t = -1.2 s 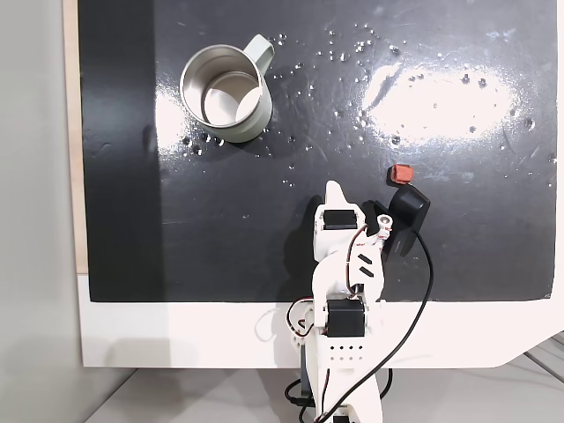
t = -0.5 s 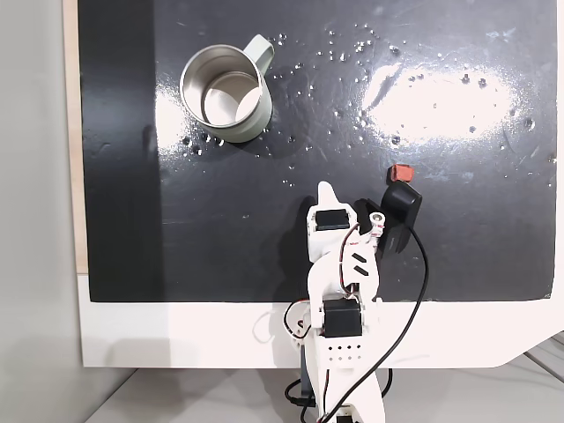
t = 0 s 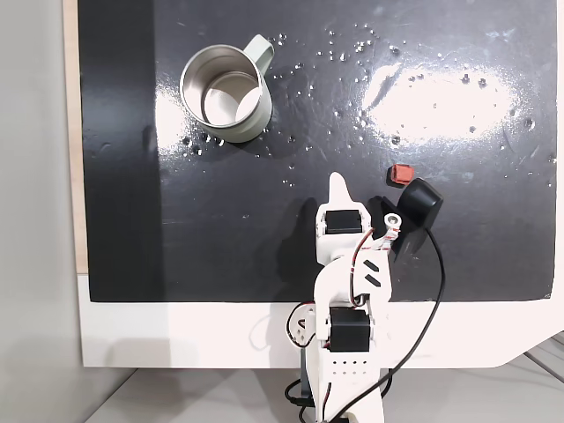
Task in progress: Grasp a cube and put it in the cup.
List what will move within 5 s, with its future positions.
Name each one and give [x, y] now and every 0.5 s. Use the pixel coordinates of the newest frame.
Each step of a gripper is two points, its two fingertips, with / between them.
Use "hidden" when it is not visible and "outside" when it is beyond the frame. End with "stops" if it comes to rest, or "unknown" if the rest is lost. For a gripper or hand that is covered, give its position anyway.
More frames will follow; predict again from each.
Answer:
small red cube: [402, 174] [402, 174] [402, 174] [402, 174] [402, 174] [402, 174] [402, 174] [402, 174] [402, 179] [403, 184] [403, 192]
gripper: [340, 176]/[340, 176] [369, 165]/[369, 165] [417, 175]/[417, 175] [414, 181]/[414, 181] [417, 172]/[417, 172] [413, 173]/[417, 155] [411, 179]/[420, 136] [398, 190]/[403, 152] [388, 198]/[391, 164] [396, 204]/[398, 172] [399, 206]/[400, 196]

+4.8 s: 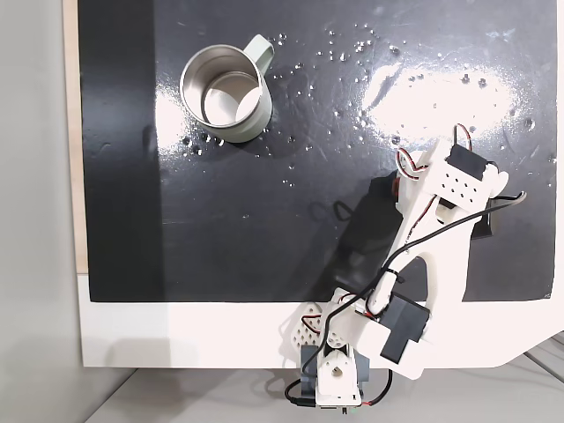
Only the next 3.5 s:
gripper: [399, 205]/[401, 185] [399, 207]/[400, 198] [403, 188]/[404, 177] [394, 152]/[396, 141] [324, 84]/[324, 71] [245, 74]/[241, 62] [219, 86]/[214, 75] [214, 90]/[190, 46]

